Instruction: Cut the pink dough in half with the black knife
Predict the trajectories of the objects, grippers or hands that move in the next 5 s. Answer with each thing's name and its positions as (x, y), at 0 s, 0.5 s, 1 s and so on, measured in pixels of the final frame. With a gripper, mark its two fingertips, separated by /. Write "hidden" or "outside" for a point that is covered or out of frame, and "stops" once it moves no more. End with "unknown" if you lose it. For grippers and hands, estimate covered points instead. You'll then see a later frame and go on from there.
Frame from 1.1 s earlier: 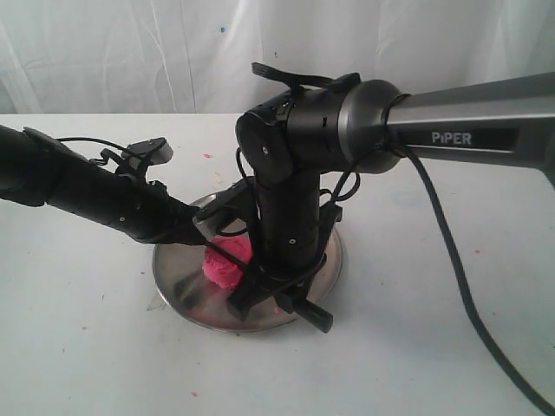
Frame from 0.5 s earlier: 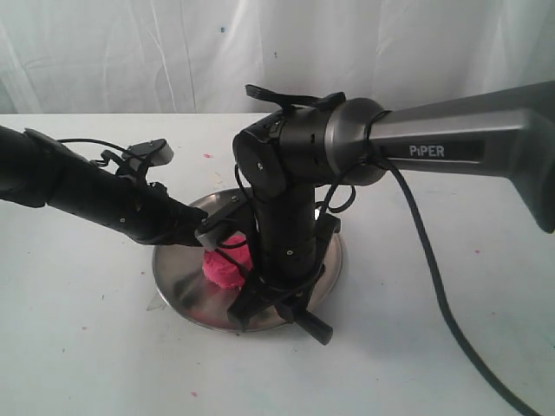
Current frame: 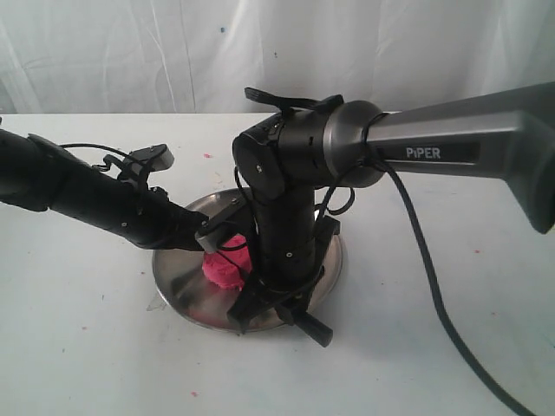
black knife: (269, 293) (269, 293) (270, 292) (270, 288) (262, 288) (262, 262) (265, 243) (276, 247) (280, 253) stops
robot's left gripper: (204, 247)/(210, 246) (204, 255)/(210, 254) (202, 251)/(208, 250) (201, 238)/(207, 237) (202, 239)/(208, 238) (172, 174)/(178, 173) (140, 167)/(147, 166) (140, 166)/(147, 165) (140, 168)/(147, 166) (145, 175)/(152, 174) (107, 148)/(114, 146)
robot's right gripper: (285, 322)/(295, 311) (285, 323)/(294, 312) (285, 323)/(295, 312) (300, 310)/(309, 299) (290, 319)/(299, 307) (303, 244)/(316, 238) (257, 273)/(270, 276) (266, 273)/(279, 277) (274, 283)/(287, 286) (276, 220)/(308, 227) (420, 134)/(420, 134)

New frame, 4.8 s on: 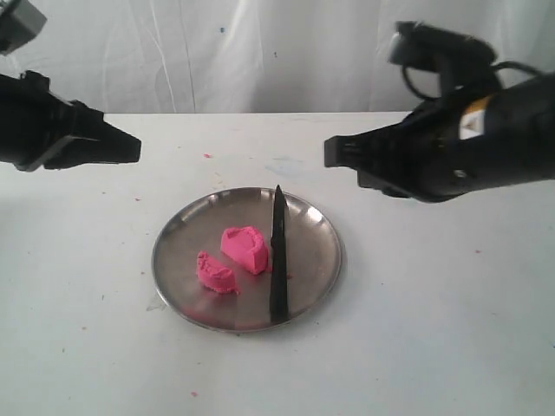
robot's left gripper: (132, 153)/(139, 151) (91, 166)/(98, 165) (90, 166)/(97, 165) (90, 166)/(97, 165) (90, 166)/(97, 165) (90, 166)/(97, 165) (13, 195)/(21, 198) outside outside outside outside
robot's right gripper: (358, 179)/(363, 180) outside outside outside (538, 326)/(538, 326) (535, 337)/(535, 337) stops

